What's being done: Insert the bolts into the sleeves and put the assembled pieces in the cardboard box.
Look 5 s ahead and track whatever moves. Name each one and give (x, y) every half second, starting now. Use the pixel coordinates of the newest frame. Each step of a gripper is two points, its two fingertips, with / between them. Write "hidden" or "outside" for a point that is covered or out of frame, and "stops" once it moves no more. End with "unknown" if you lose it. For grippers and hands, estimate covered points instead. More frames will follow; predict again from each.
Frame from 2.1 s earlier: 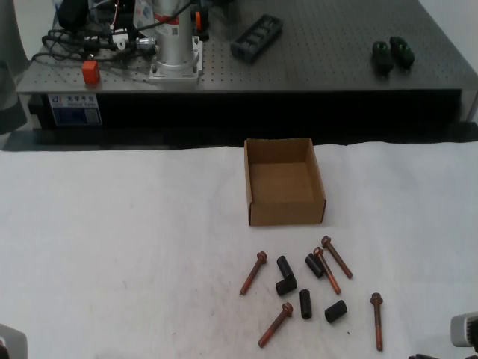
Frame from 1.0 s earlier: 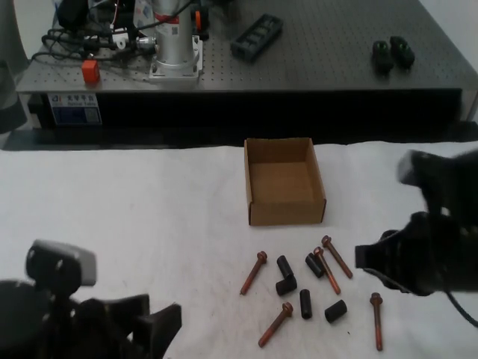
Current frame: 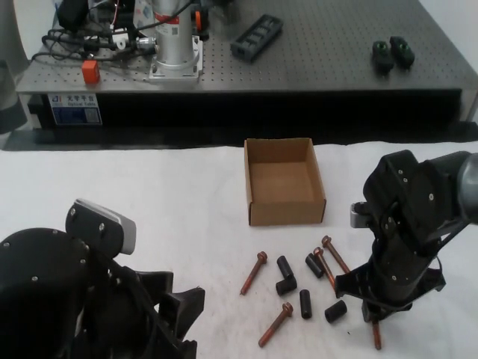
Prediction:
copper-colored bolt: (375, 320) (376, 316) (394, 270) (403, 269) (399, 261) (349, 180) (315, 137) (308, 150) (301, 172) (285, 192) (290, 191)
black sleeve: (286, 286) (286, 286) (286, 286) (286, 286) hidden (295, 253) (298, 221) (298, 211) (294, 207) (287, 187) (293, 181)
black sleeve: (285, 267) (285, 267) (285, 267) hidden hidden (300, 259) stops
left gripper: (170, 277)/(202, 295) (196, 289)/(219, 307) (257, 266)/(271, 280) (279, 273)/(291, 289) (287, 278)/(294, 293) (292, 250)/(300, 261) (296, 221)/(306, 231) (297, 212)/(306, 222) (294, 208)/(303, 218) (287, 185)/(297, 194) (288, 175)/(301, 182)
right gripper: (368, 318)/(381, 316) (369, 312)/(381, 309) (385, 261)/(399, 258) (394, 259)/(408, 257) (390, 252)/(404, 249) (343, 171)/(354, 164) (311, 127)/(320, 119) (304, 139)/(314, 132) (302, 157)/(312, 149) (309, 155)/(320, 144) (341, 188)/(354, 177)

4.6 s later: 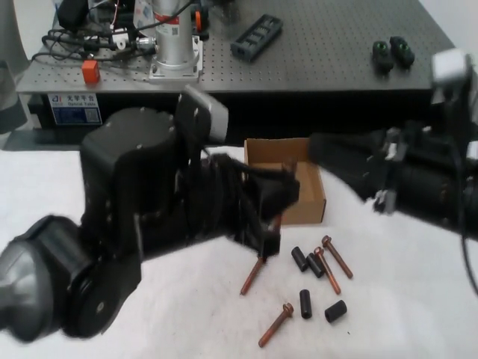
copper-colored bolt: (282, 196) (292, 190) (302, 185) (306, 182) (306, 182) (306, 182) hidden hidden hidden (306, 182) (306, 182)
copper-colored bolt: (337, 257) (337, 257) (337, 257) (338, 257) (339, 257) (367, 231) (417, 204) (417, 195) (379, 144) (346, 138) (338, 160)
black sleeve: (286, 182) (294, 180) (302, 178) (305, 177) (305, 177) (305, 177) hidden hidden hidden (305, 177) (305, 177)
black sleeve: (305, 304) (305, 304) (305, 304) (305, 304) (305, 304) (305, 304) (305, 303) (303, 302) hidden (325, 205) (330, 213)
left gripper: (286, 181)/(296, 189) (289, 173)/(303, 180) (292, 165)/(309, 171) (281, 168)/(301, 173) (262, 178)/(283, 183) (268, 218)/(291, 225) (295, 284)/(315, 291) (301, 272)/(315, 277) (312, 213)/(325, 222) (320, 208)/(333, 219) (325, 215)/(338, 227)
right gripper: (311, 155)/(321, 143) (349, 196)/(362, 186) (387, 237)/(402, 228) (383, 255)/(398, 247) (352, 257)/(365, 251) (360, 232)/(372, 227) (409, 202)/(422, 198) (411, 191)/(423, 186) (374, 139)/(385, 131) (342, 130)/(352, 123) (333, 151)/(343, 143)

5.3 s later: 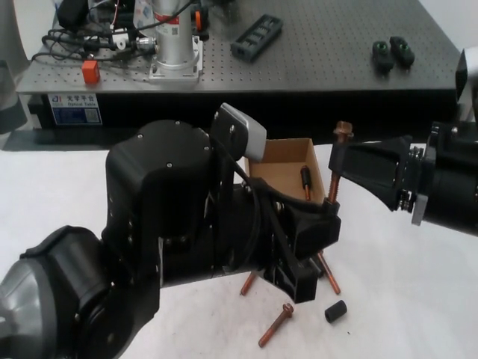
copper-colored bolt: (337, 168) (310, 200) (294, 168) (291, 173) (294, 196) stops
copper-colored bolt: (327, 270) (327, 270) (327, 270) (327, 270) (327, 270) (327, 270) (327, 270) (327, 270) (338, 259) (366, 231) (393, 210)
black sleeve: (329, 213) (314, 185) (296, 160) (292, 168) (295, 191) stops
left gripper: (324, 215)/(338, 227) (310, 187)/(323, 197) (290, 163)/(303, 168) (284, 170)/(299, 173) (275, 173)/(296, 177) (236, 128)/(258, 132) (208, 170)/(230, 169) (204, 179)/(226, 177) (216, 191)/(238, 190) (247, 219)/(268, 222) (276, 247)/(296, 253)
right gripper: (332, 161)/(342, 153) (329, 168)/(337, 155) (379, 181)/(387, 168) (404, 199)/(412, 187) (400, 222)/(410, 212) (375, 254)/(393, 248) (324, 261)/(342, 255) (319, 270)/(334, 263) (331, 259)/(343, 254) (360, 230)/(372, 226) (386, 209)/(399, 205)

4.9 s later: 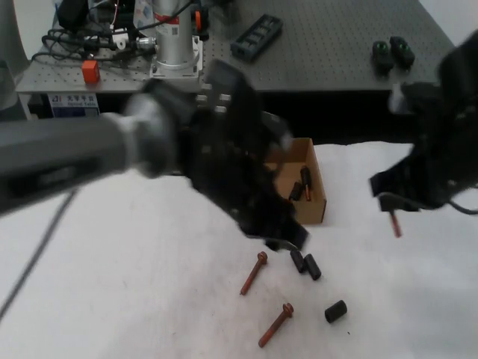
copper-colored bolt: (389, 208) (410, 220) (430, 232) (423, 209) (375, 133) (353, 124) (345, 135) (328, 147) (307, 158) (287, 169) (288, 185)
black sleeve: (335, 311) (335, 311) (334, 311) (332, 290) (327, 238) (329, 195) (332, 185) (320, 178) (304, 170) (288, 162) (291, 178)
left gripper: (272, 242)/(292, 248) (294, 267)/(310, 276) (316, 292)/(328, 304) (327, 289)/(337, 302) (323, 242)/(334, 254) (324, 201)/(336, 214) (327, 192)/(339, 205) (314, 184)/(327, 195) (298, 175)/(311, 182) (282, 165)/(295, 169) (273, 170)/(294, 175)
right gripper: (382, 207)/(395, 203) (403, 218)/(415, 214) (423, 228)/(435, 224) (416, 204)/(428, 198) (368, 129)/(380, 118) (346, 120)/(358, 110) (339, 131)/(351, 122) (356, 154)/(367, 144) (378, 180)/(388, 168) (400, 205)/(409, 193) (380, 267)/(394, 260)

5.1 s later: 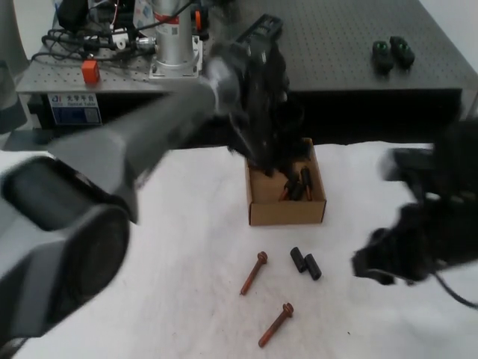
copper-colored bolt: (254, 272) (254, 272) (254, 272) (254, 272) (257, 252) (266, 202) (286, 153) (291, 156) (294, 154) (316, 148) (315, 143)
black sleeve: (312, 267) (312, 267) (318, 260) (344, 220) (357, 206) (354, 227) (295, 222) (294, 207) (294, 184) (316, 150) (315, 135)
left gripper: (272, 171)/(294, 176) (239, 196)/(258, 200) (219, 223)/(235, 227) (247, 258)/(264, 265) (254, 246)/(269, 254) (261, 192)/(273, 197) (284, 132)/(292, 138) (289, 133)/(298, 140) (292, 133)/(301, 139) (296, 148)/(304, 157) (281, 240)/(294, 250)
right gripper: (376, 280)/(391, 273) (337, 277)/(353, 271) (312, 267)/(327, 262) (339, 228)/(351, 223) (351, 214)/(362, 208) (348, 236)/(357, 227) (287, 233)/(297, 224) (285, 218)/(296, 210) (285, 196)/(296, 188) (307, 159)/(318, 151) (308, 142)/(320, 136)

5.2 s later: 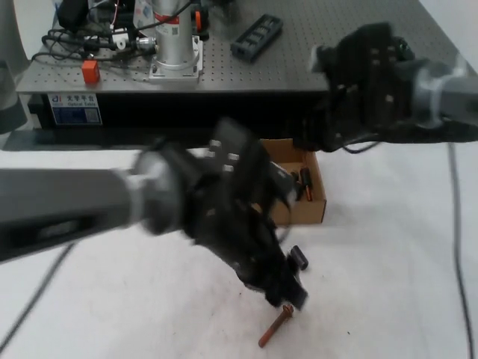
copper-colored bolt: (305, 142) hidden hidden hidden hidden hidden (297, 197) stops
copper-colored bolt: (276, 325) (276, 325) (267, 314) (244, 288) (221, 262) (221, 249) (256, 236) (273, 220) (276, 217) (276, 209) (276, 201)
black sleeve: (305, 137) hidden hidden hidden hidden hidden (295, 194) stops
black sleeve: (299, 257) (299, 257) (298, 258) (297, 259) (296, 260) (299, 250) (306, 267) (290, 283) (278, 265) (277, 255) (276, 244)
left gripper: (270, 295)/(286, 304) (271, 311)/(284, 320) (263, 309)/(274, 317) (241, 279)/(252, 287) (219, 250)/(230, 257) (219, 233)/(231, 241) (255, 215)/(266, 223) (273, 197)/(282, 205) (275, 195)/(285, 204) (276, 189)/(285, 198) (276, 183)/(286, 192)
right gripper: (300, 144)/(311, 138) (298, 174)/(312, 168) (296, 202)/(312, 197) (294, 227)/(308, 223) (292, 253)/(305, 249) (294, 257)/(306, 253) (301, 276)/(311, 268) (285, 296)/(294, 286) (272, 280)/(282, 269) (270, 269)/(280, 258) (269, 257)/(279, 247)

